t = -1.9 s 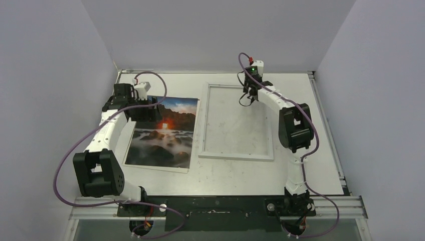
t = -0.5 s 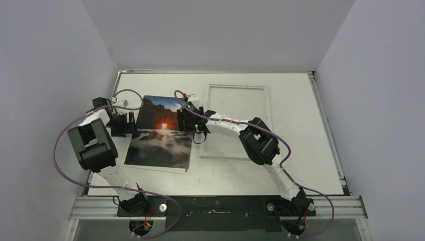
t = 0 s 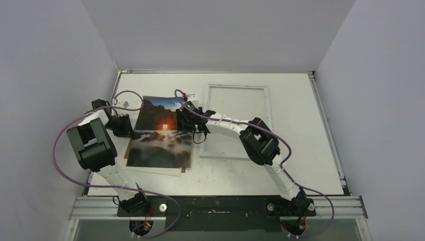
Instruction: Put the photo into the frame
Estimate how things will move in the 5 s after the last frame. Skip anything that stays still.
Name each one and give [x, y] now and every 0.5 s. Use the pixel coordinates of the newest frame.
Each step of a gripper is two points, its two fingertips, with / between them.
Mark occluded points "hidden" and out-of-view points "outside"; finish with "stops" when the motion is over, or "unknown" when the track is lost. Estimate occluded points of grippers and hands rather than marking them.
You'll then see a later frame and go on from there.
sunset landscape photo: [164, 131] [161, 132] [161, 131] [165, 127] [179, 114] [179, 112] [181, 113] [183, 114] [186, 116] [188, 116] [190, 116]
white mat border: [159, 136] [158, 136] [158, 136] [158, 136] [158, 136] [157, 136] [151, 137] [146, 137] [143, 138] [140, 138] [138, 138]
brown backing board: [163, 133] [163, 133] [163, 133] [163, 133] [163, 133] [162, 133] [156, 134] [152, 135] [149, 135] [147, 136] [145, 136]
robot's left gripper: [134, 136]/[136, 135] [135, 127]/[136, 127] [136, 128]/[137, 128] [135, 130]/[139, 129] [124, 132]/[135, 130] [118, 138]/[129, 138] [112, 136]/[123, 137] [107, 142]/[119, 143] [102, 143]/[113, 144] [98, 144]/[110, 145] [97, 148]/[108, 148]
robot's right gripper: [179, 127]/[192, 125] [174, 123]/[187, 121] [176, 118]/[182, 117] [183, 115]/[184, 115] [202, 92]/[203, 92] [196, 97]/[197, 97] [197, 98]/[199, 98] [200, 100]/[201, 100] [202, 99]/[203, 99] [206, 98]/[208, 98] [192, 94]/[201, 92]

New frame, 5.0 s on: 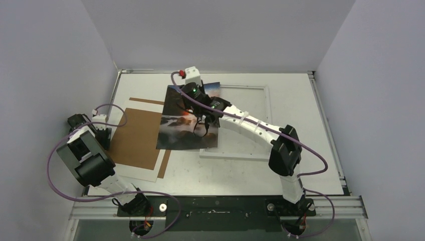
robot's left gripper: [97, 148]/[109, 148] [97, 148]/[108, 149] [97, 148]/[107, 149] [97, 148]/[107, 149] [97, 148]/[107, 149] [97, 148]/[107, 149] [98, 147]/[108, 148] [101, 147]/[111, 149] [104, 148]/[114, 150] [103, 152]/[113, 154] [93, 154]/[104, 156]
robot's right gripper: [189, 97]/[197, 95] [171, 161]/[173, 158] [164, 166]/[166, 164] [164, 168]/[165, 166] [163, 168]/[164, 167] [162, 168]/[163, 167] [162, 169]/[163, 167] [162, 170]/[163, 168] [165, 169]/[166, 168] [169, 167]/[170, 166] [169, 166]/[170, 165]

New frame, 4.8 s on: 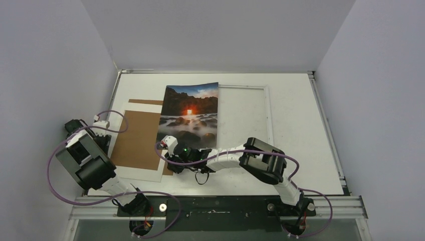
robot's left gripper: [95, 154]/[106, 156] [90, 153]/[102, 155] [97, 159]/[109, 159] [98, 160]/[103, 160] [100, 159]/[101, 159] [103, 155]/[106, 155] [107, 152]/[113, 153] [99, 151]/[106, 152] [93, 154]/[100, 155] [95, 155]/[102, 156] [97, 156]/[103, 158]
robot's right gripper: [169, 167]/[170, 166] [172, 164]/[173, 163] [176, 161]/[177, 160] [177, 161]/[178, 160] [177, 161]/[178, 160] [169, 169]/[172, 164] [170, 177]/[172, 161] [165, 179]/[165, 161] [163, 183]/[164, 164] [163, 184]/[164, 165] [159, 180]/[160, 162]

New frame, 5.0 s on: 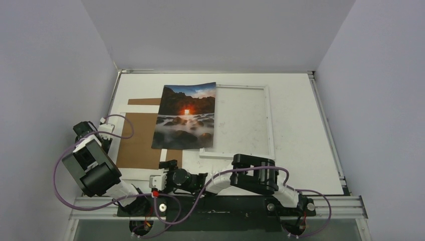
robot's left gripper: [97, 156]/[103, 158] [97, 156]/[103, 158] [98, 156]/[104, 158] [99, 157]/[105, 158] [107, 163]/[113, 164] [99, 166]/[105, 168] [98, 165]/[104, 167] [100, 161]/[106, 163] [102, 157]/[107, 160] stops
robot's right gripper: [159, 180]/[160, 162] [155, 176]/[158, 159] [152, 177]/[155, 159] [151, 178]/[153, 160] [160, 173]/[168, 157] [171, 176]/[183, 165] [164, 163]/[177, 155] [165, 164]/[178, 158] [159, 162]/[172, 158] [172, 161]/[187, 156] [171, 160]/[186, 155]

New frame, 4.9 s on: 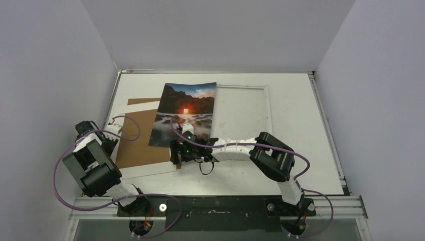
robot's left gripper: [104, 155]/[109, 157] [104, 152]/[109, 154] [106, 149]/[111, 151] [107, 149]/[111, 151] [108, 150]/[112, 152] [110, 150]/[114, 152] [111, 150]/[116, 152] [112, 150]/[116, 152] [112, 150]/[116, 152] stops
robot's right gripper: [171, 160]/[186, 155] [171, 157]/[185, 153] [163, 158]/[177, 154] [160, 158]/[174, 154] [162, 157]/[175, 155] [156, 161]/[167, 159] [148, 160]/[160, 158] [175, 166]/[189, 162] [167, 173]/[180, 171] [160, 177]/[174, 176] [158, 173]/[170, 174]

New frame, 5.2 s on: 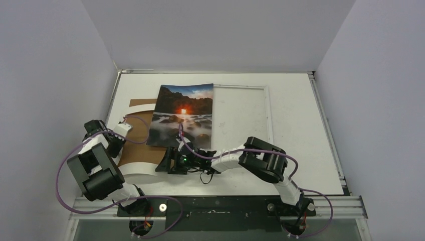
white mat border: [143, 137] [147, 140] [150, 143] [151, 143] [152, 142] [153, 142] [154, 142] [153, 142] [151, 141] [149, 141] [147, 140]
robot's left gripper: [115, 152]/[119, 154] [115, 152]/[119, 154] [115, 153]/[119, 155] [115, 154]/[119, 156] [116, 154]/[119, 156] [116, 155]/[120, 157] [118, 160]/[122, 162] stops
robot's right gripper: [156, 169]/[168, 171] [148, 165]/[159, 167] [146, 164]/[157, 166] [158, 168]/[170, 157] [168, 185]/[167, 167] [168, 178]/[172, 162] [187, 169]/[200, 163] [175, 173]/[188, 169] [170, 174]/[183, 173] [167, 171]/[178, 174] [160, 169]/[170, 173]

